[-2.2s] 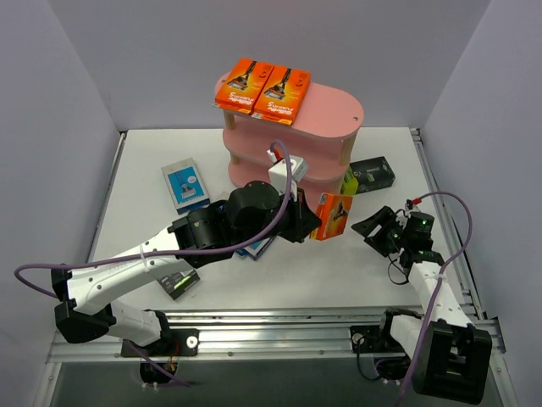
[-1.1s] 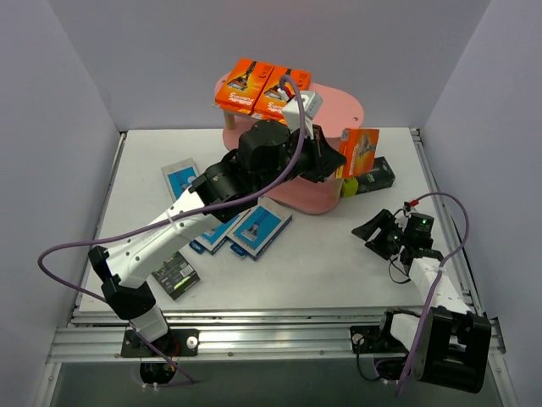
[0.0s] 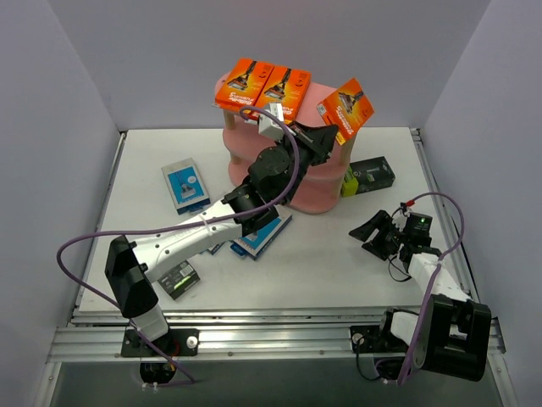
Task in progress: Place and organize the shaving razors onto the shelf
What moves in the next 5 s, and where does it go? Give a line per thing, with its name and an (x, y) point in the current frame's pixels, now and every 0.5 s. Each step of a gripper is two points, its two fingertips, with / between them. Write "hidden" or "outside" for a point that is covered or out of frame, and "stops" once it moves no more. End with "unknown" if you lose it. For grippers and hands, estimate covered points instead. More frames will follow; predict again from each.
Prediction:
orange razor box: (346, 110) (340, 111) (335, 113) (335, 113) (335, 112) (335, 112) (335, 111) (335, 110) (332, 109) (327, 108) (324, 106)
robot's left gripper: (335, 125)/(335, 125) (332, 132)/(332, 132) (328, 139)/(328, 138) (329, 139)/(330, 138) (328, 142)/(333, 137) (330, 138)/(330, 138) (330, 138)/(331, 137) (329, 137)/(330, 136) (327, 136)/(327, 135) (323, 134)/(323, 133) (320, 132)/(320, 131)

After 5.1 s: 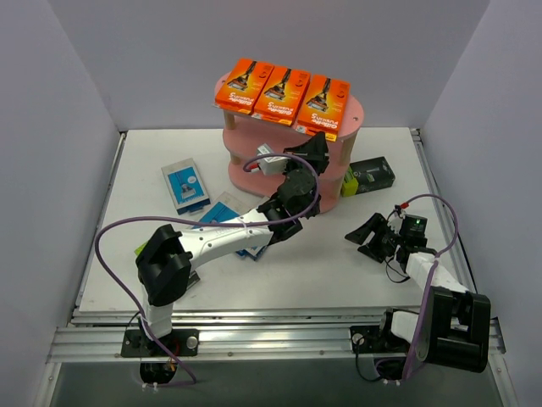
robot's left gripper: (320, 132)/(320, 131) (318, 129)/(318, 129) (318, 128)/(319, 128) (318, 130)/(319, 126) (318, 129)/(321, 123) (318, 131)/(322, 123) (312, 143)/(318, 135) (286, 161)/(294, 154) (198, 137)/(210, 132) (175, 104)/(187, 99) (189, 56)/(202, 53)
robot's right gripper: (346, 237)/(356, 246) (346, 237)/(355, 246) (346, 237)/(355, 246) (346, 237)/(355, 246) (346, 237)/(356, 246) (346, 237)/(356, 246) (346, 237)/(356, 246) (346, 236)/(356, 246) (344, 236)/(355, 245) (338, 238)/(350, 247) (331, 241)/(344, 249)

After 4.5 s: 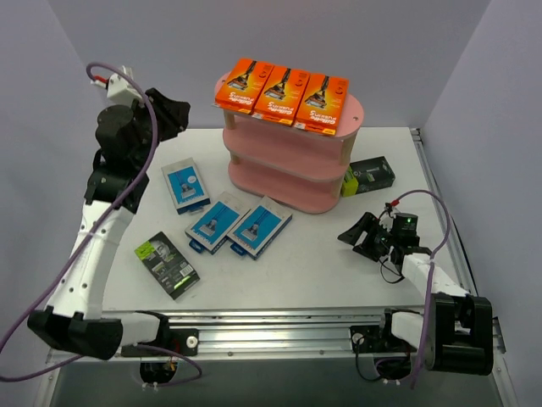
robot's left gripper: (176, 108)/(188, 103) (187, 59)/(200, 56) (207, 64)/(219, 59) (220, 69)/(232, 64) (228, 72)/(239, 68) (230, 72)/(242, 68) (235, 71)/(247, 68) (234, 70)/(247, 67) (199, 70)/(213, 62) (138, 86)/(152, 75) (166, 159)/(168, 158)
robot's right gripper: (338, 238)/(350, 246) (331, 241)/(344, 249) (330, 242)/(343, 251) stops

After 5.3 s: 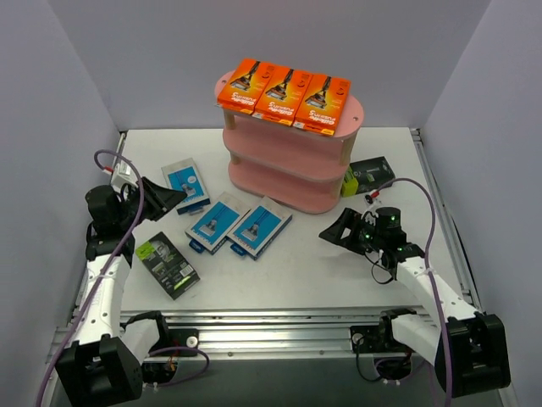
robot's left gripper: (181, 196)/(186, 192) (181, 208)/(191, 197) (197, 228)/(208, 219) (218, 266)/(233, 255) (223, 264)/(237, 252) (228, 257)/(237, 249) (230, 255)/(238, 248) (231, 253)/(238, 247) (234, 251)/(238, 247) stops

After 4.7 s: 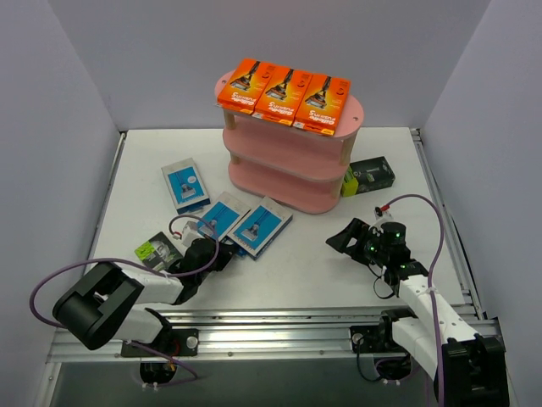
blue razor box: (260, 226) (257, 228) (250, 227) (244, 221) (239, 211) (234, 201) (232, 189) (235, 175) (240, 163) (240, 156) (241, 151)
robot's left gripper: (237, 247)/(237, 247) (232, 241)/(232, 241) (221, 233)/(221, 233) (216, 225)/(216, 225) (212, 212)/(212, 212) (214, 203)/(214, 203) (215, 193)/(215, 193) (218, 183)/(218, 183) (224, 169)/(224, 169) (230, 159)/(230, 159) (234, 156)/(234, 156)

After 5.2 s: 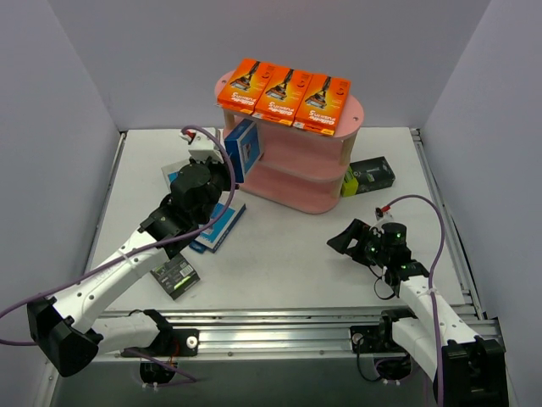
blue razor box: (242, 150) (232, 150) (232, 149) (235, 147) (239, 142) (245, 137) stops
robot's left gripper: (234, 158)/(234, 158) (214, 165)/(214, 165) (215, 164)/(215, 164) (215, 163)/(215, 163) (220, 161)/(220, 161) (227, 152)/(227, 152) (229, 150)/(229, 150) stops

